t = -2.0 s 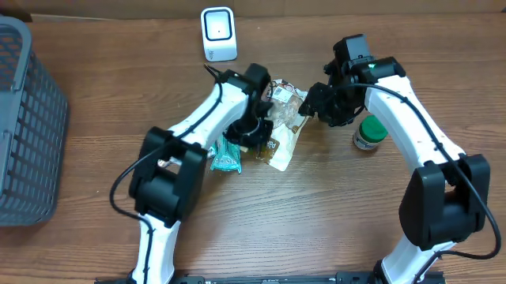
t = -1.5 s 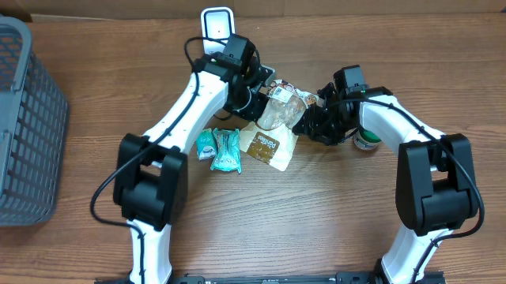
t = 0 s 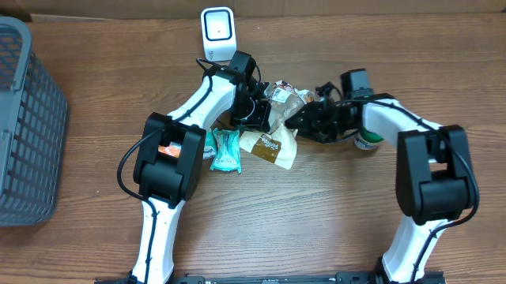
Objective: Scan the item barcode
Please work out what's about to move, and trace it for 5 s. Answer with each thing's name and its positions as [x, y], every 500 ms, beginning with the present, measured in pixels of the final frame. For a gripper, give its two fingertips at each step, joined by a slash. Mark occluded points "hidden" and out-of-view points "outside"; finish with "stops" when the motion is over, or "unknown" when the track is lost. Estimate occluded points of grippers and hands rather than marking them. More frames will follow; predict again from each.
beige and brown snack pouch: [279, 125] [279, 126] [277, 126] [274, 132] [283, 133] [271, 119] [255, 64] [256, 31] [252, 15] [246, 20] [239, 24]
robot's left gripper: [268, 130]/[268, 130] [270, 131]/[270, 131] [269, 133]/[269, 133] [253, 129]/[253, 129] [181, 82]/[182, 82] [83, 106]/[106, 98] [67, 111]/[110, 97] stops
robot's right gripper: [287, 123]/[296, 130] [287, 122]/[297, 129] [280, 124]/[283, 126] [282, 131]/[284, 132] [292, 132]/[292, 132] [272, 125]/[272, 125] [265, 67]/[265, 67] [256, 8]/[256, 8] [250, 22]/[250, 22] [247, 23]/[247, 23] [243, 26]/[243, 26]

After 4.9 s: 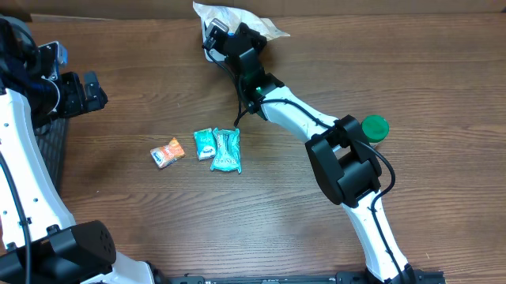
beige and brown snack pouch: [239, 24] hidden hidden [338, 131] [375, 147] [362, 122] [357, 122] stops
jar with green lid: [370, 133] hidden hidden [368, 136] [390, 135] [397, 134] stops
robot's right gripper: [241, 26]/[241, 26] [248, 21]/[248, 21] [284, 73]/[284, 73] [336, 129]/[336, 128] [377, 133]/[377, 133] [355, 112]/[355, 112] [350, 102]/[378, 109] [322, 91]/[338, 94] [231, 150]/[240, 148] [204, 168]/[214, 165] [243, 163]/[257, 163]

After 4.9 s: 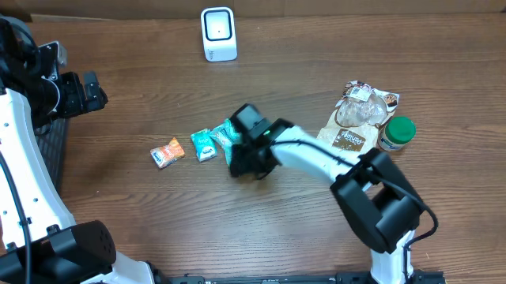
large teal packet: [230, 142] [230, 142] [229, 141] [222, 143] [220, 144] [220, 146] [220, 151] [259, 136] [265, 133] [253, 147] [250, 150]
small teal tissue pack: [204, 145] [204, 145] [204, 145] [200, 144] [198, 144] [194, 145] [188, 147] [188, 147] [188, 147] hidden [188, 147]
robot's right gripper: [235, 169]/[247, 168] [251, 146]/[263, 150] [235, 143]/[250, 149] [230, 146]/[242, 150] [220, 136]/[238, 136] [210, 144]/[220, 142] [223, 145]/[225, 145] [276, 121]/[277, 120] [263, 139]/[271, 129] [228, 170]/[245, 150] [228, 140]/[237, 136]

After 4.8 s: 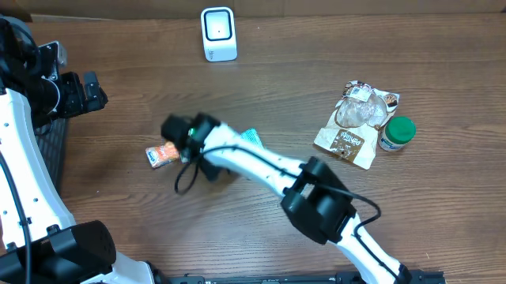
large teal packet: [249, 150] [251, 151] [253, 153] [236, 158] [236, 154] [236, 153] [238, 150] [247, 133] [261, 128] stops
robot's right gripper: [220, 170]/[241, 153] [275, 118]/[275, 118] [286, 153]/[286, 153] [246, 176]/[246, 176] [244, 125]/[266, 118] [244, 140]/[255, 130] [241, 142]/[246, 138] [253, 131]/[253, 131] [267, 127]/[275, 128] [284, 104]/[302, 106] [292, 88]/[310, 89]

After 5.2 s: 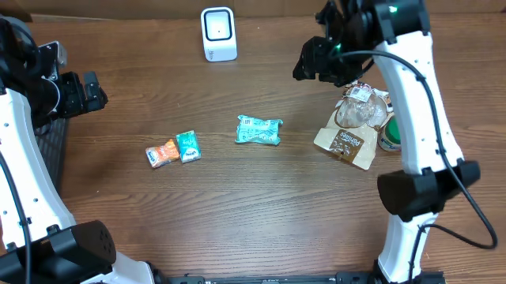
large teal packet: [259, 130] [259, 130] [259, 130] [259, 131] [261, 129] [264, 117] [266, 95] [260, 58] hidden hidden hidden
robot's right gripper: [295, 82]/[317, 84] [280, 114]/[301, 118] [264, 127]/[282, 131] [263, 133]/[273, 136] [267, 135]/[268, 135] [273, 119]/[273, 119] [273, 113]/[273, 113] [287, 42]/[287, 41] outside outside outside

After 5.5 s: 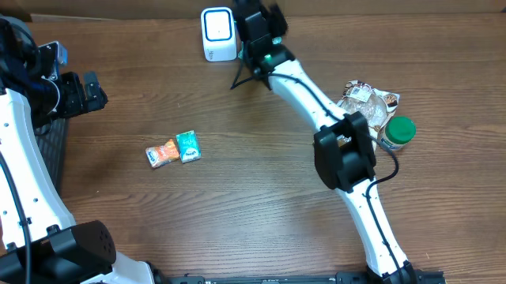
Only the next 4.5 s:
large teal packet: [260, 49] [260, 49] [260, 49] [260, 49] [260, 49] [263, 55] [266, 89] [260, 115] [254, 121] [248, 124]
robot's right gripper: [256, 22]/[277, 13] [269, 39]/[287, 42] [270, 42]/[287, 44] [264, 32]/[281, 33] [265, 35]/[277, 35] [269, 54]/[281, 54] [280, 93]/[299, 92] [259, 115]/[285, 109] [274, 100]/[280, 99] [275, 127]/[280, 127]

